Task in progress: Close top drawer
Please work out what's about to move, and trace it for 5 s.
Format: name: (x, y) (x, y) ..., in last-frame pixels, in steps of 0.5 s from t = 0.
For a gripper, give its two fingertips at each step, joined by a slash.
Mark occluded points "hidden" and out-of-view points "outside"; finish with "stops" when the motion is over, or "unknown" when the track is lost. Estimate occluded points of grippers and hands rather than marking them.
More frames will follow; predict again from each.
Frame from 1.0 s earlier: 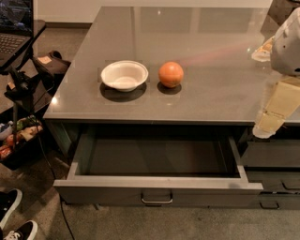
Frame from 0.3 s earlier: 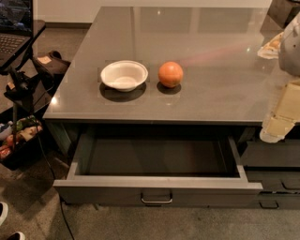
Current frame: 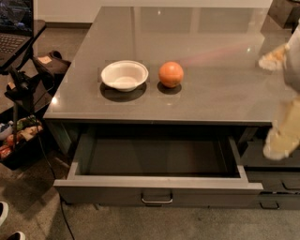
robot gripper: (261, 63)/(270, 154) (256, 108)/(256, 201) (250, 134)/(248, 206) (243, 152)/(242, 191) (237, 169)/(237, 175) (225, 187)/(225, 193) (213, 205)/(213, 210) (211, 201)/(210, 207) (211, 194)/(211, 199) (215, 193)/(214, 198) (216, 193)/(216, 197)

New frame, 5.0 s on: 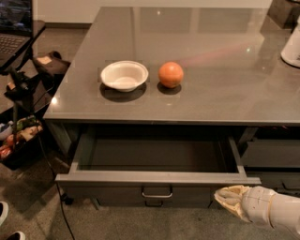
gray drawer with metal handle: (158, 162) (158, 157) (158, 153) (158, 148) (158, 146) stops
robot gripper: (216, 193)/(216, 197) (214, 186)/(213, 190) (202, 173)/(202, 176) (200, 166)/(200, 170) (194, 158)/(194, 162) (189, 153)/(188, 157) (185, 151)/(184, 155) (195, 166)/(194, 170) (196, 171)/(196, 175) (199, 164)/(196, 183) (210, 145)/(196, 206)

